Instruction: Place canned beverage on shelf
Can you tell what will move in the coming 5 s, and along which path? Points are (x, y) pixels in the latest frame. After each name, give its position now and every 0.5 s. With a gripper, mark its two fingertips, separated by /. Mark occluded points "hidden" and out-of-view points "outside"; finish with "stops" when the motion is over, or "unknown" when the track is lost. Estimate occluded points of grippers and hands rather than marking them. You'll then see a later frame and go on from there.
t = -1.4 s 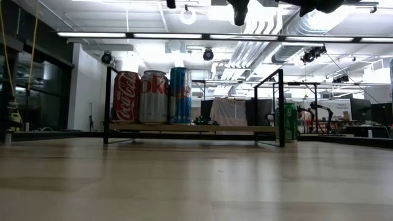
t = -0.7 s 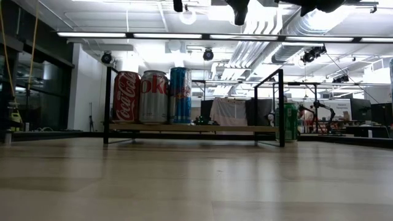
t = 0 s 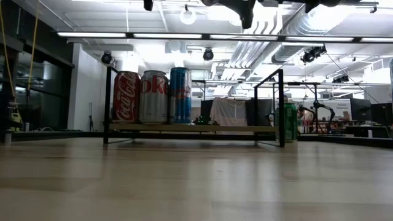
white and pink Spindrift can: hidden hidden hidden (205, 37) (216, 43) (227, 48) (220, 65) (214, 81) (207, 98) stops
robot's left gripper: outside (176, 11)/(178, 3) (191, 23)/(193, 19) (196, 21)/(197, 18) (196, 21)/(198, 16) (171, 12)/outside outside outside outside outside outside
robot's right gripper: outside outside outside/(202, 15) (200, 14)/(198, 32) (199, 17)/(199, 32) (224, 30)/(218, 41) (213, 58)/(207, 65) (209, 81)/(203, 86) (208, 84)/(202, 89) (207, 84)/(203, 88) (208, 56)/(207, 66)

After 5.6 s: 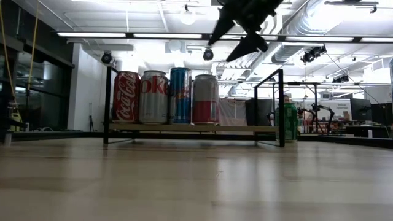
robot's right gripper: (210, 49)/(226, 63) (195, 72)/(217, 82) (195, 83)/(218, 90) (197, 84)/(211, 86) (200, 79)/(203, 87) (201, 75)/(200, 83) (201, 74)/(199, 84) (201, 75)/(200, 84) (202, 76)/(201, 85) (202, 75)/(200, 84) (201, 78)/(199, 85)

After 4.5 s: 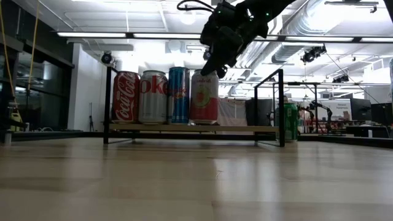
robot's right gripper: (202, 75)/(200, 84) (201, 78)/(199, 85) (201, 78)/(199, 85) (201, 77)/(199, 85) (207, 78)/(203, 86) (221, 46)/(221, 60) (204, 12)/(210, 35) (204, 10)/(211, 35) (251, 10)/(251, 35) (295, 2)/(298, 33) outside/(345, 5)

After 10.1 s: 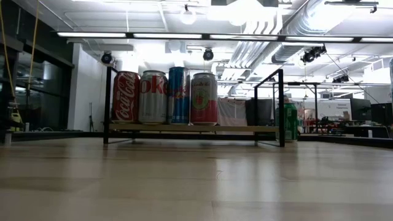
white and pink Spindrift can: hidden hidden hidden hidden hidden hidden hidden hidden hidden (150, 1) (163, 0)
robot's left gripper: outside outside outside outside outside outside outside outside outside (158, 4)/outside outside

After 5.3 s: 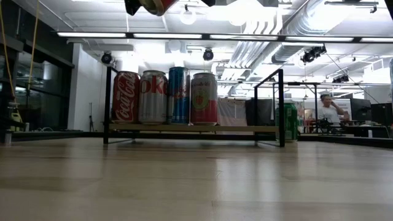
white and pink Spindrift can: (163, 0) (188, 7) (233, 53) (230, 77) (227, 101) (225, 102) stops
robot's right gripper: outside outside/(195, 3) (232, 40)/(234, 46) (222, 75)/(227, 79) (221, 90)/(226, 95) (220, 89)/(223, 95) (220, 87)/(220, 94) (223, 66)/(221, 74) (237, 73)/(236, 77) (241, 85)/(241, 85) (243, 99)/(243, 99)

